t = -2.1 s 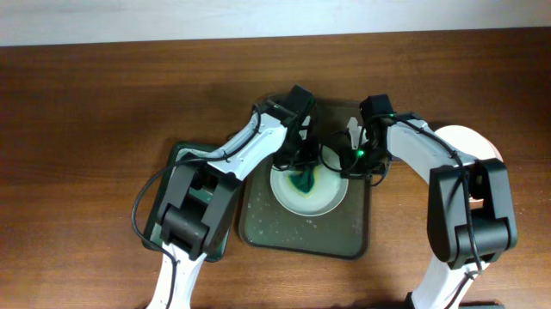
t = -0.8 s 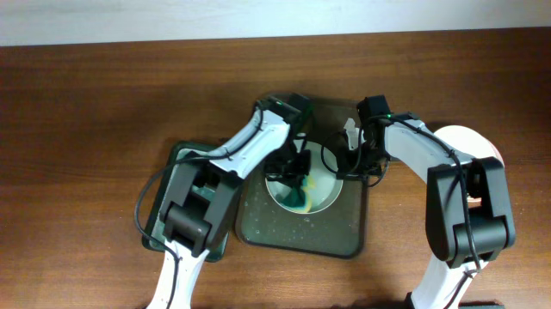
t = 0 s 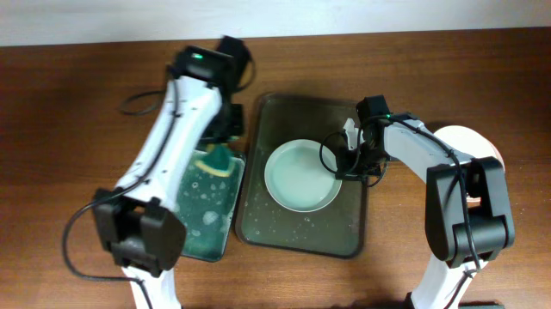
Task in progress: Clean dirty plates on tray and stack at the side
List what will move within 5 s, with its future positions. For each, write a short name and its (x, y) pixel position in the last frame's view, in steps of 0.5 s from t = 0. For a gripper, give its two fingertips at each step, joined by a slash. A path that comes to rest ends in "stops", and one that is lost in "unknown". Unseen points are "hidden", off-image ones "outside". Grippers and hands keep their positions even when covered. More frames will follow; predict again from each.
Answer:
green and yellow sponge: (216, 159) (190, 167) (193, 180) (195, 187) stops
white plate: (303, 175) (309, 172) (316, 167) (323, 161) (326, 152) (331, 148) (332, 148) (332, 148) (326, 148) (381, 136) (453, 149)
robot's left gripper: (217, 142)/(217, 142) (193, 178)/(193, 178) (179, 162)/(212, 154) (174, 158)/(218, 147) stops
robot's right gripper: (338, 177)/(339, 177) (339, 177)/(339, 177) (352, 165)/(353, 165) (362, 163)/(362, 163) (357, 151)/(357, 151) (357, 145)/(358, 145) (359, 144)/(359, 144) (358, 144)/(359, 144) (357, 145)/(358, 145) (370, 151)/(370, 151) (493, 176)/(494, 176)

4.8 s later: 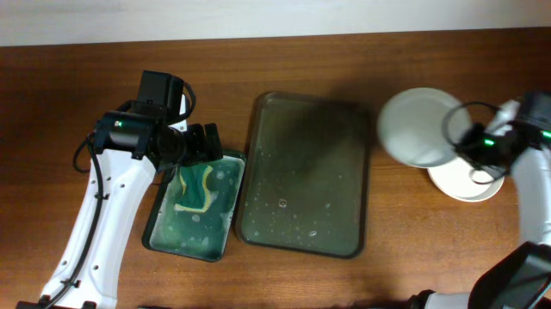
white plate: (424, 127) (468, 162) stops
large dark tray: (305, 175) (305, 175) (305, 175) (305, 175) (305, 175) (314, 166) (317, 163) (320, 160) stops
robot's right gripper: (461, 151)/(461, 151) (479, 174)/(491, 196) (373, 158)/(396, 163) (361, 201)/(382, 202) (361, 216)/(366, 216) (376, 199)/(376, 199) (383, 188)/(397, 186) (359, 162)/(373, 160) (325, 174)/(358, 172) (374, 181)/(422, 161) (371, 191)/(417, 177)

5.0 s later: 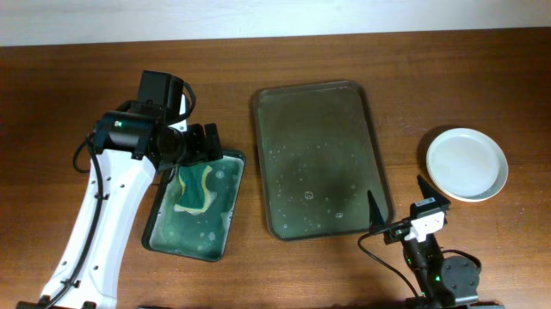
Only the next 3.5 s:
robot's left gripper: (174, 158)/(218, 147) (174, 158)/(218, 147) (151, 132)/(202, 133) (128, 188)/(179, 186) (139, 197)/(186, 195) stops

